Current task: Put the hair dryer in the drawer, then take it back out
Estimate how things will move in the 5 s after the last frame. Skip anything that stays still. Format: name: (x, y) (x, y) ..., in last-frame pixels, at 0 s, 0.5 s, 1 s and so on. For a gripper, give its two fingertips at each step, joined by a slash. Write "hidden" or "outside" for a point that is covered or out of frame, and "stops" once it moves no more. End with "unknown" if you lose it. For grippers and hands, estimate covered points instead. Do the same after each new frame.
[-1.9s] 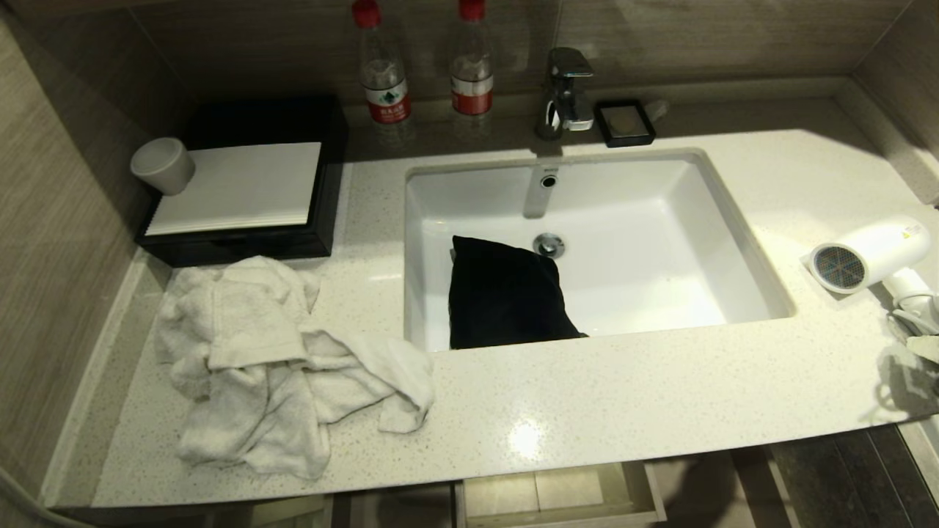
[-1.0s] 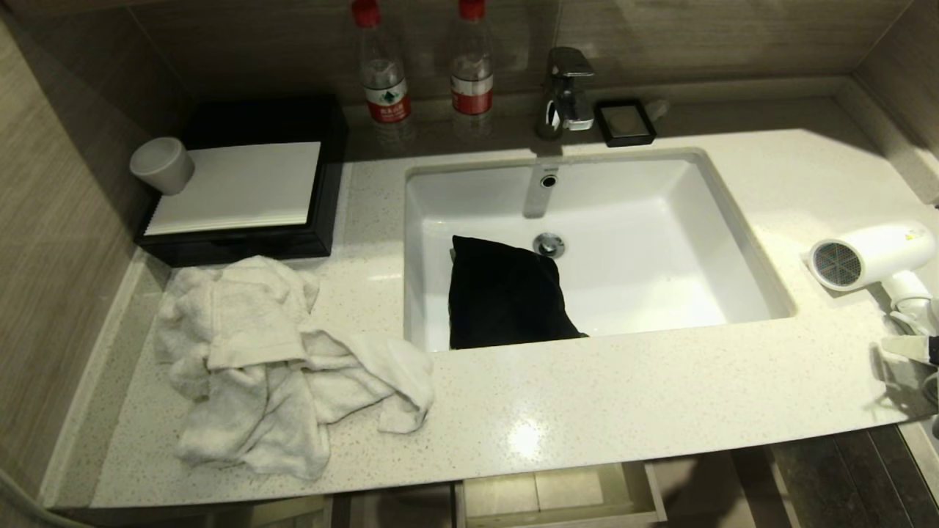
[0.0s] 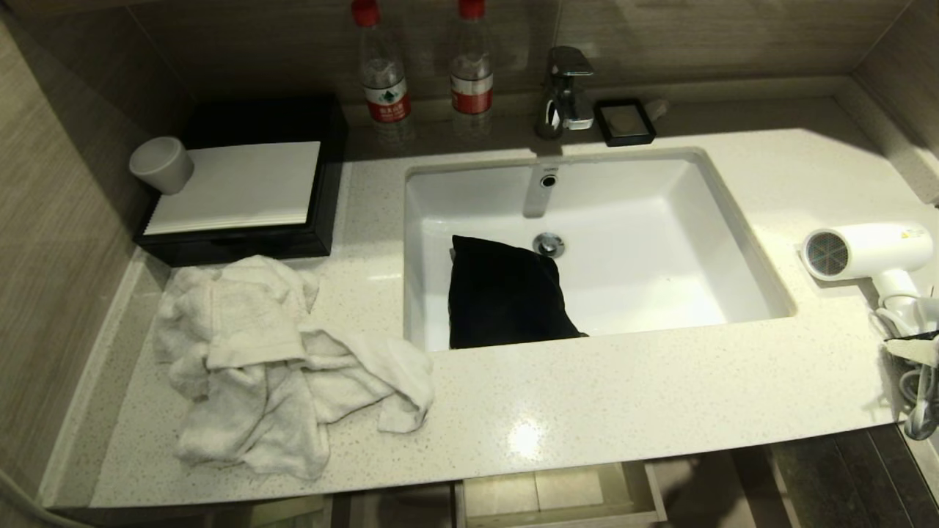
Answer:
white hair dryer: (880, 268) (880, 265) (879, 263) (877, 268) (874, 276) (880, 282) (884, 279) (887, 275) (887, 280) (886, 285) (883, 287)
wooden drawer: (565, 506) (565, 506) (565, 506) (565, 506) (565, 506) (565, 506) (563, 502) (557, 485) (556, 459) (554, 434) (549, 408)
robot's right gripper: (876, 344)/(917, 349) (880, 340)/(917, 345) (893, 330)/(933, 334) (905, 330)/outside (929, 330)/outside outside outside outside outside outside outside

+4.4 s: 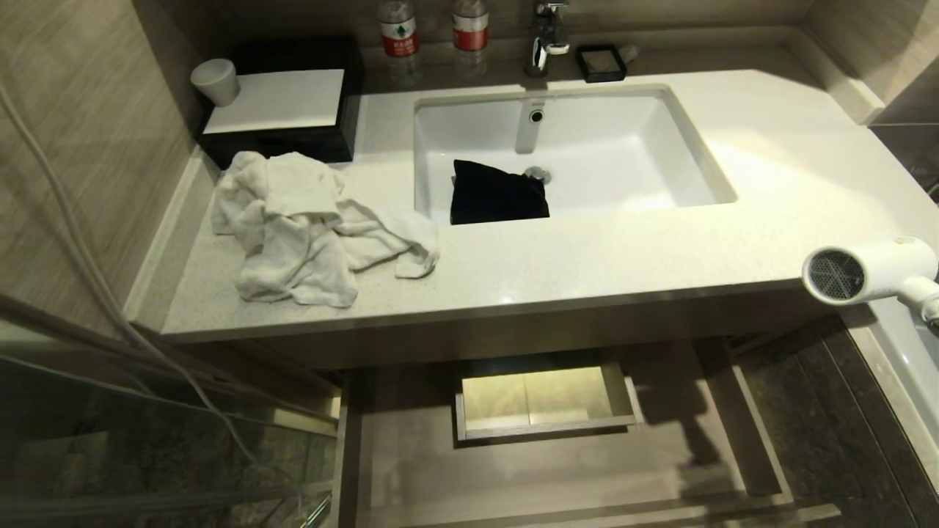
white hair dryer: (886, 285) (883, 286) (882, 290) (879, 296) (876, 302) (875, 306) (871, 309) (869, 312) (859, 317) (849, 322) (811, 337)
wooden drawer: (555, 439) (550, 413) (544, 387) (547, 384) (549, 380) (553, 377) (556, 368) (562, 363) (566, 370) (570, 379) (571, 380)
robot's right gripper: outside outside outside outside outside outside outside outside (931, 358)/outside (908, 350)/outside (864, 350)/(894, 346)

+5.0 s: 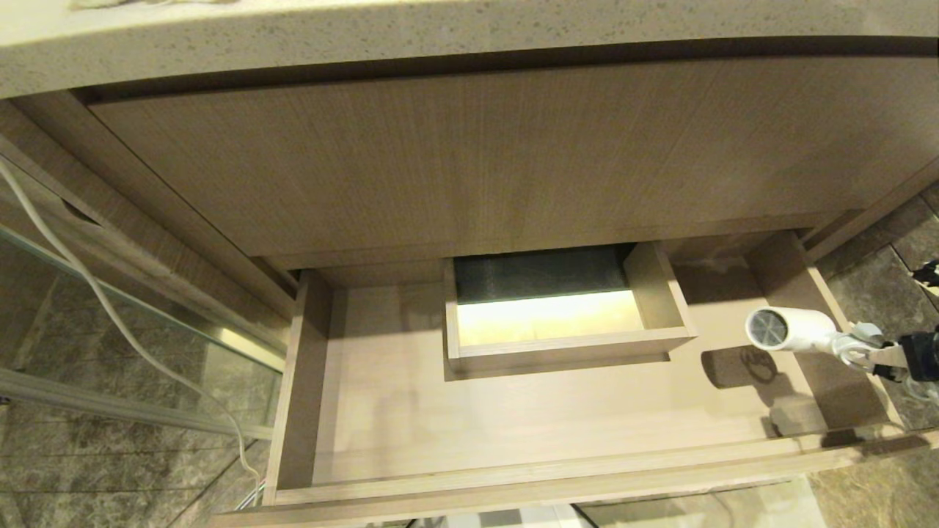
white hair dryer: (811, 337) (758, 318) (749, 325) (745, 330) (745, 330) (745, 330) (745, 330) (745, 330) (737, 313) (716, 268) hidden
wooden drawer: (571, 380) (571, 380) (571, 380) (571, 380) (571, 380) (571, 380) (571, 380) (571, 380) (568, 364) (560, 316) (556, 297)
robot's right gripper: (864, 350)/(894, 346) (795, 322)/(819, 315) (772, 317)/(794, 310) (763, 322)/(803, 309) (813, 333)/(846, 325) (884, 442)/(886, 441) (883, 480)/(884, 479) (881, 476)/(882, 475) (862, 436)/(864, 436) (841, 313)/(842, 313) (843, 300)/(845, 299)

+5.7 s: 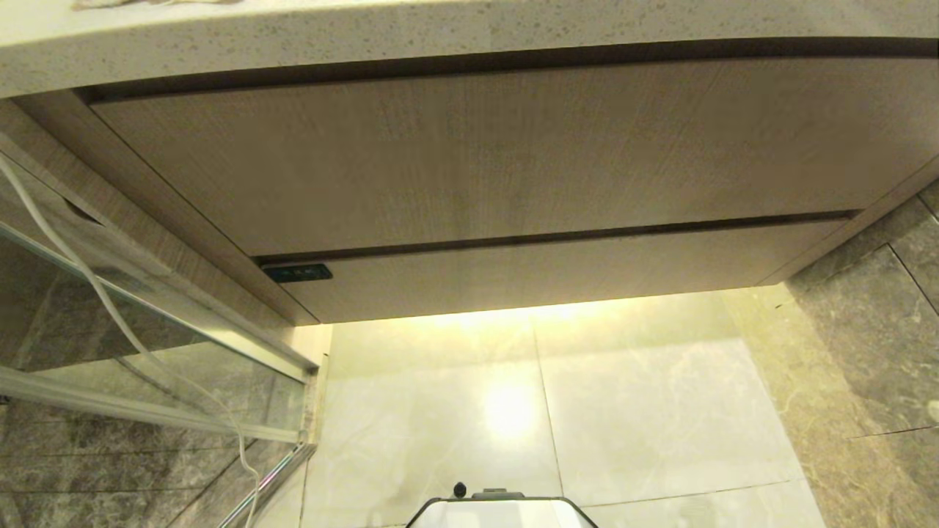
robot's right gripper: (921, 399)/(923, 399) (916, 507)/(919, 507) outside outside outside outside outside outside outside outside outside

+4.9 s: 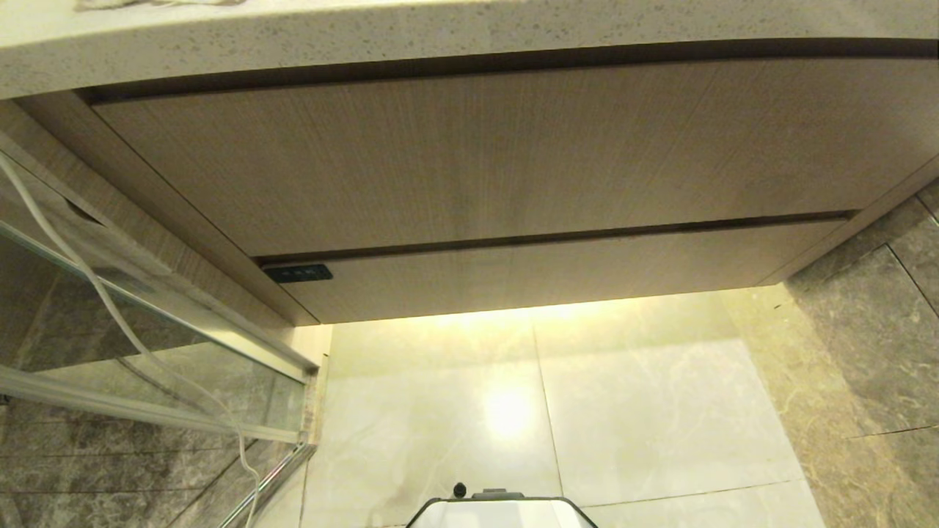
robot's right gripper: outside (895, 355)/(897, 354) (719, 391)/(736, 372) (704, 370)/(712, 313) (662, 314)/(681, 251) (645, 300)/(666, 237) (635, 298)/(656, 238) (625, 287)/(647, 230) (621, 286)/(642, 231) (620, 289)/(640, 235) (637, 309)/(656, 257)

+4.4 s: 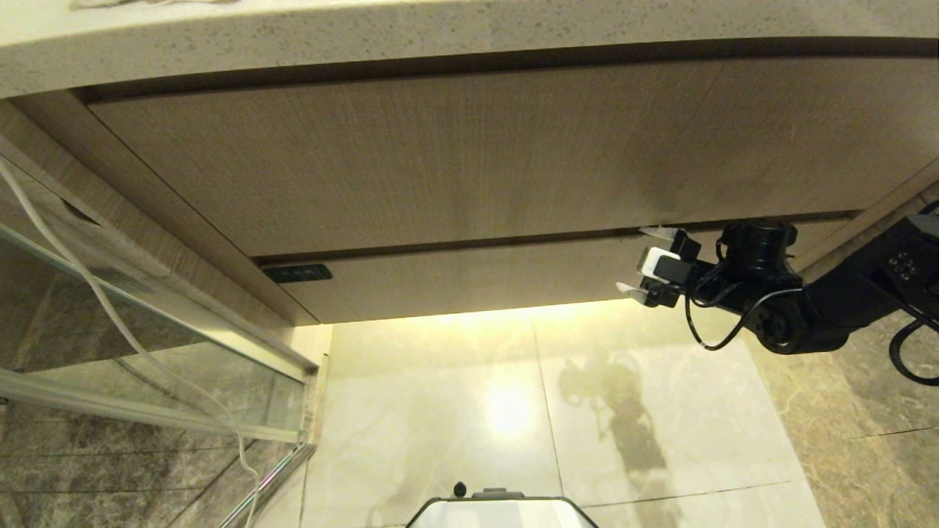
white hair dryer: hidden hidden hidden hidden (700, 239) (699, 238) (703, 242) (712, 250) (720, 270) (728, 291) (739, 317)
wooden drawer: (552, 271) (552, 273) (552, 276) (554, 283) (556, 302) (556, 301) (557, 305) (559, 312) (562, 328) (564, 346) (569, 372)
robot's right gripper: (619, 287)/(639, 233) (635, 306)/(654, 254) (640, 312)/(659, 260) (646, 322)/(662, 269) (650, 329)/(667, 276) (659, 325)/(677, 269) (681, 306)/(707, 245) (755, 312)/(775, 282) (907, 371)/(910, 370) outside outside

